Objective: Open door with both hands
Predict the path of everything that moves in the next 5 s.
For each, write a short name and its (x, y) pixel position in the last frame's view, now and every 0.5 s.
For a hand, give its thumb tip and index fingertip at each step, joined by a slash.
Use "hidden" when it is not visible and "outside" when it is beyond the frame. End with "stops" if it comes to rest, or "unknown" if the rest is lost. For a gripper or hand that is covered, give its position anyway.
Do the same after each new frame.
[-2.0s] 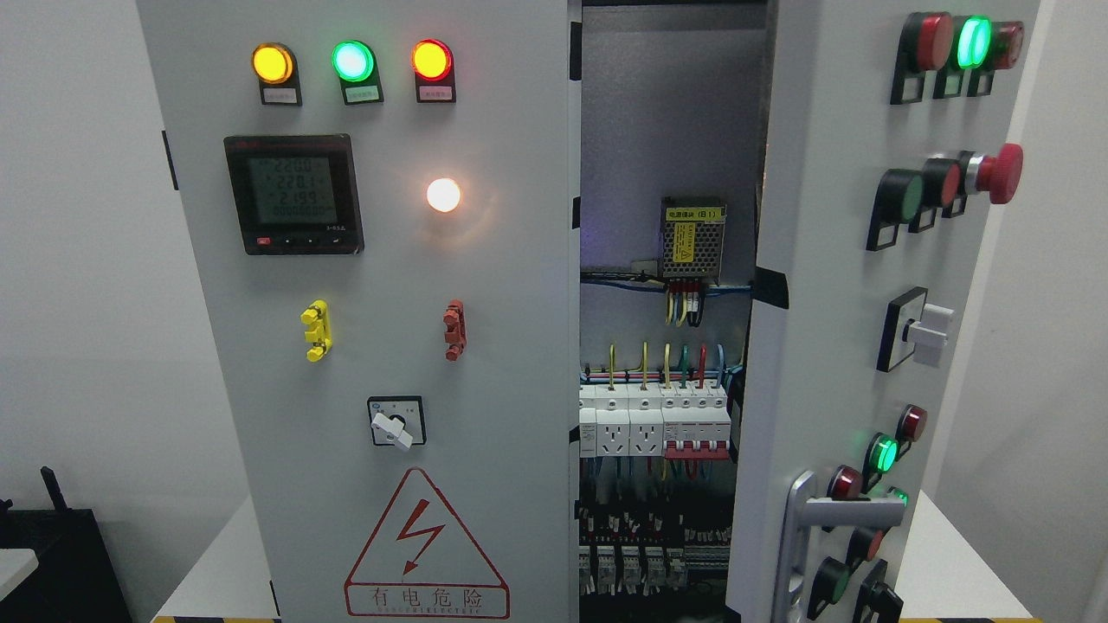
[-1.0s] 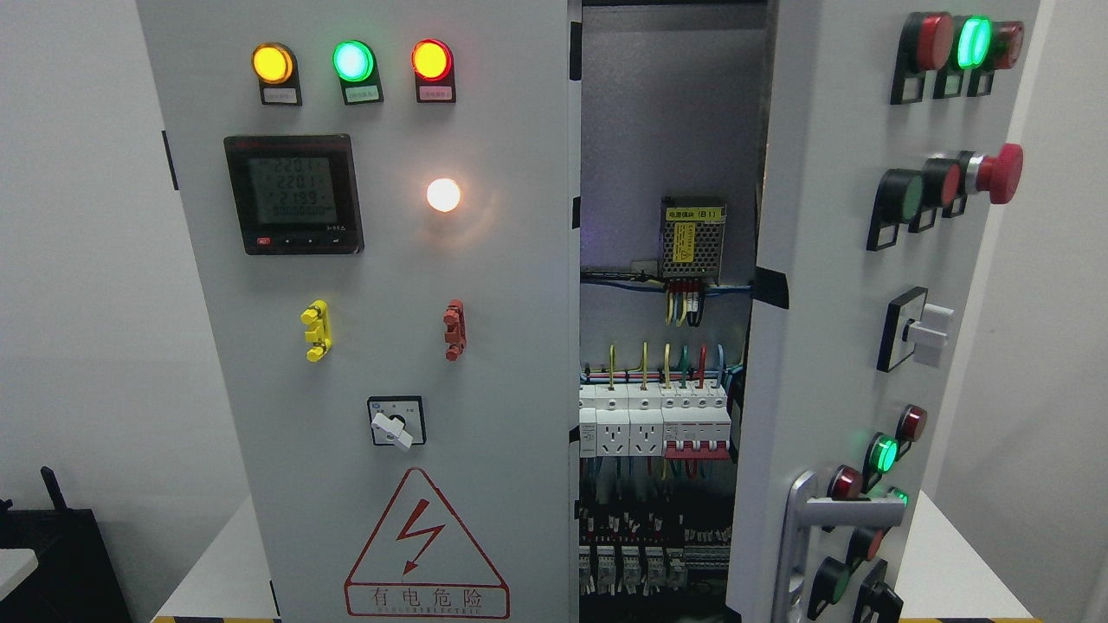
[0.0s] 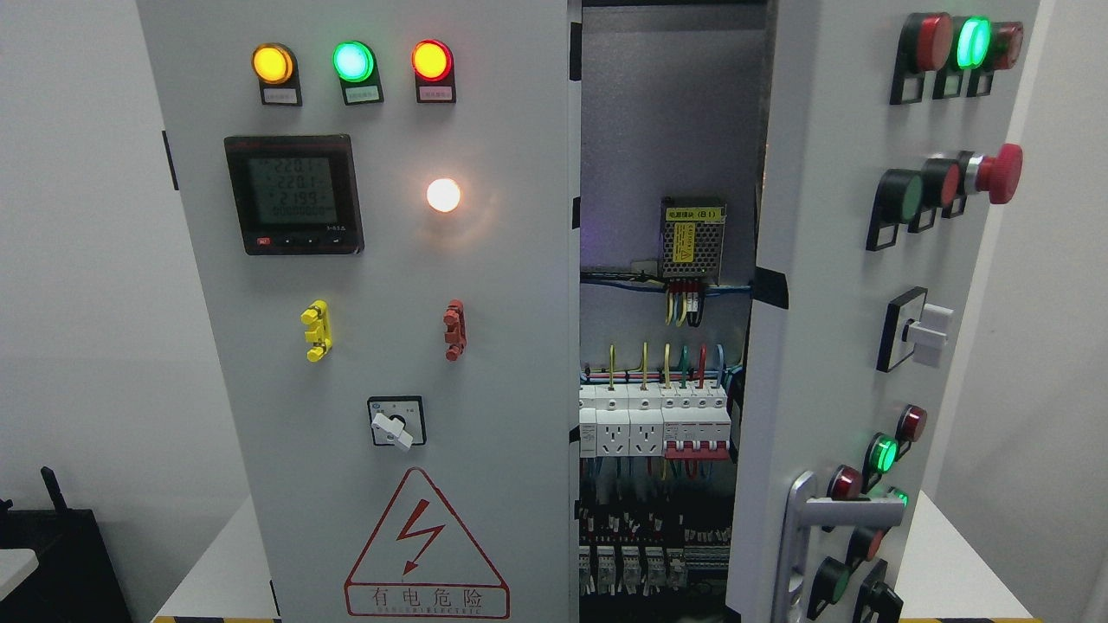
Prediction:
left robot hand: outside outside outside outside outside (154, 585)/(306, 561) (101, 506)/(296, 508) (111, 474)/(302, 504) (162, 463)/(335, 511) (131, 388)/(339, 431) (145, 318)/(363, 377)

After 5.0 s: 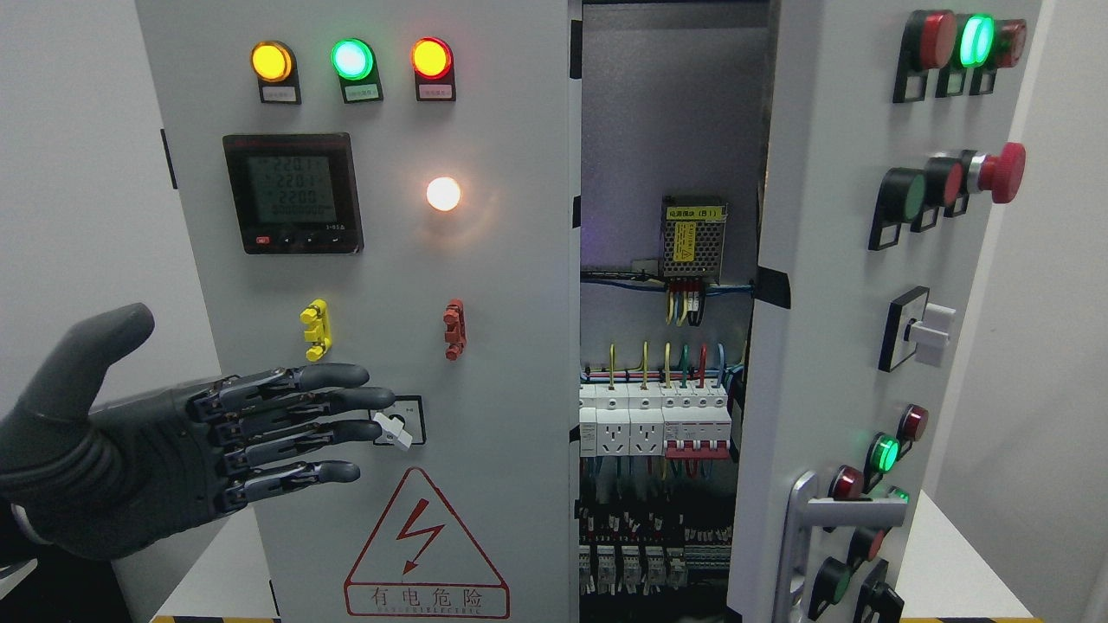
grey cabinet door with push buttons and handle: (878, 311) (878, 311) (878, 311) (878, 311) (878, 311) (878, 311) (882, 311) (902, 311) (949, 314) (1000, 320) (1030, 326)
left robot hand: (145, 317)/(364, 376) (178, 299)/(388, 362) (199, 282)/(402, 355) (272, 292)/(448, 362) (375, 265)/(531, 336) (493, 238)/(642, 315) (613, 231)/(757, 311) (702, 228)/(833, 311) (799, 240)/(937, 328) (908, 260)/(1053, 353) (1025, 269)/(1105, 368)

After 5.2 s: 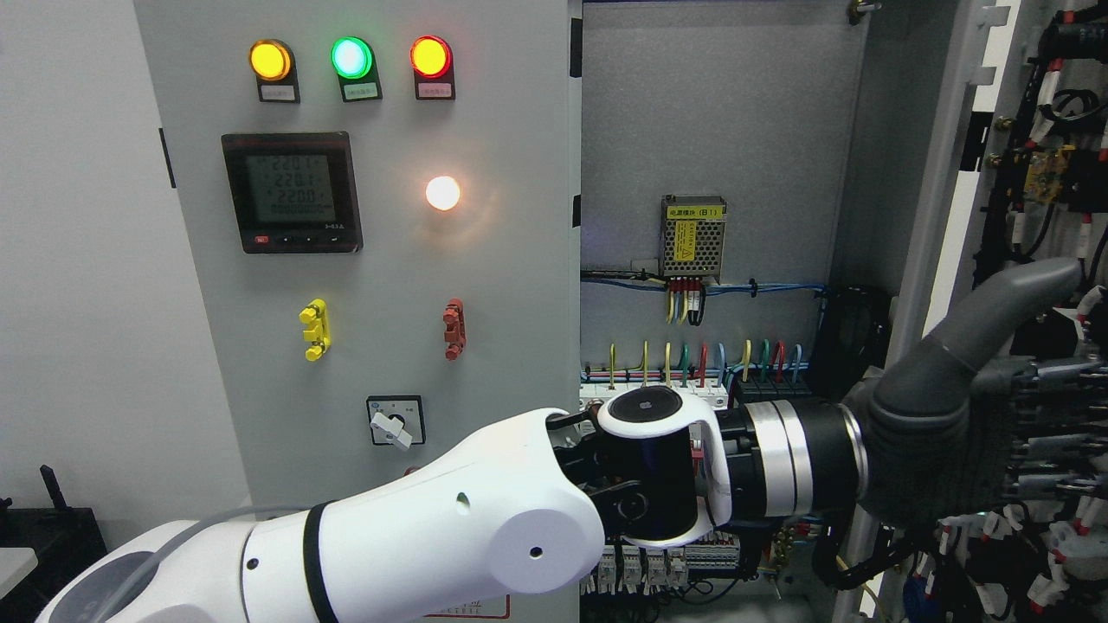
left robot hand: (1075, 270)/(1106, 372) (1106, 282)/(1106, 396) (1106, 303)/(1106, 415) (1106, 315)/(1106, 426) (1032, 296)/(1103, 391) (794, 346)/(924, 420) outside outside outside outside outside

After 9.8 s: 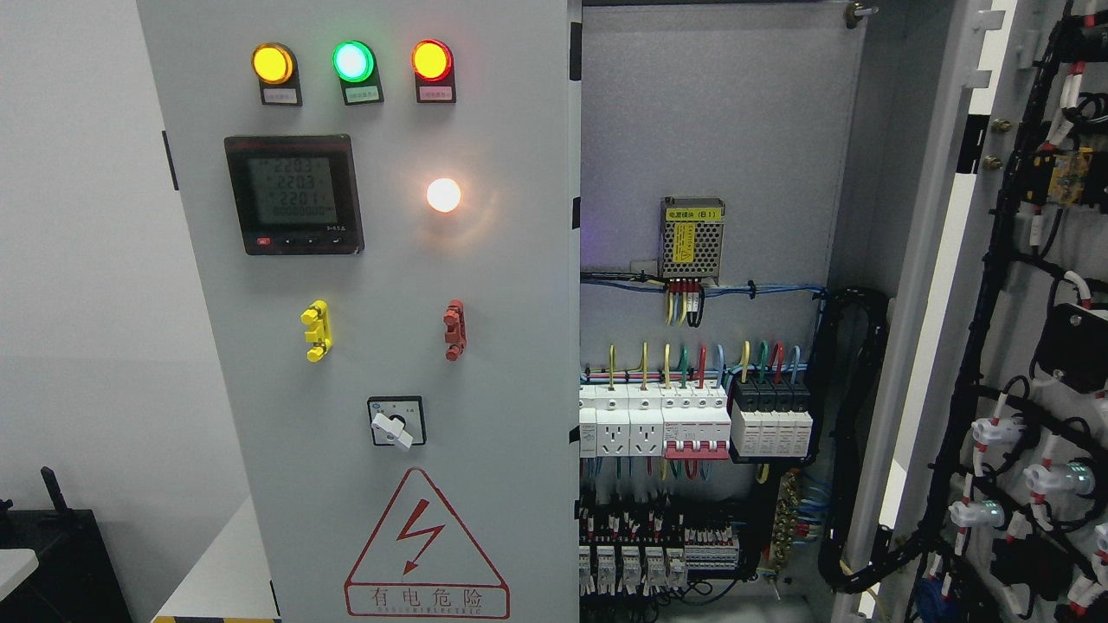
right robot hand: outside outside outside outside outside outside (672, 621)/(613, 590) (668, 616)/(607, 563) (664, 592)/(608, 540) (660, 565)/(610, 521) (656, 537)/(613, 502)

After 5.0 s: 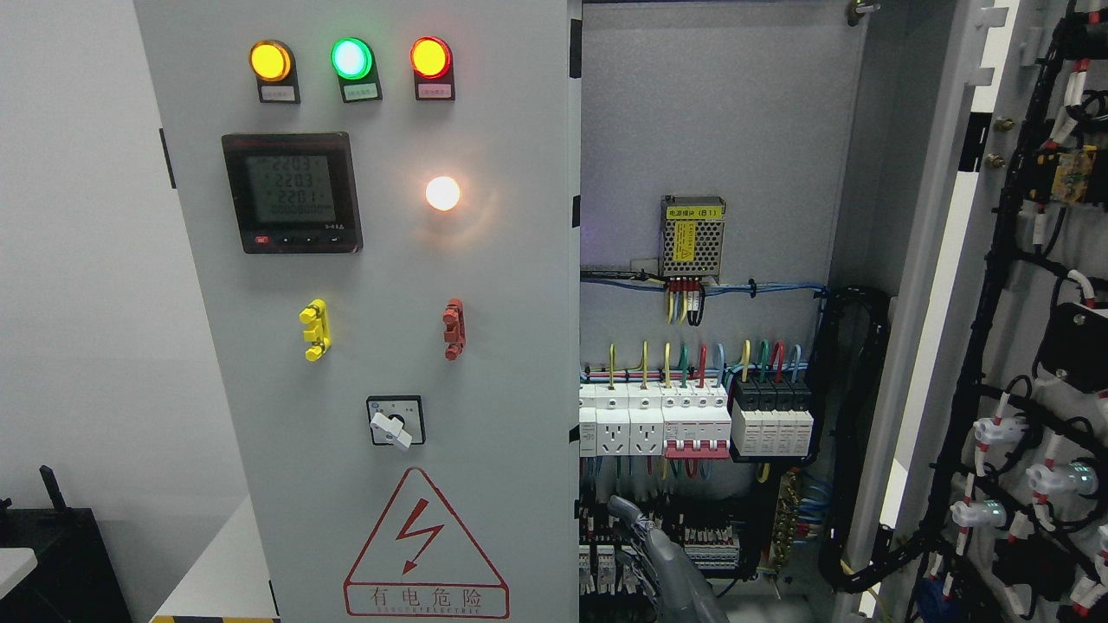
right robot hand: (656, 536)/(613, 502) (654, 516)/(611, 492) (653, 504)/(604, 486) (649, 493)/(596, 479) (641, 491)/(584, 479) (633, 488)/(572, 478) (628, 482)/(569, 472) stops

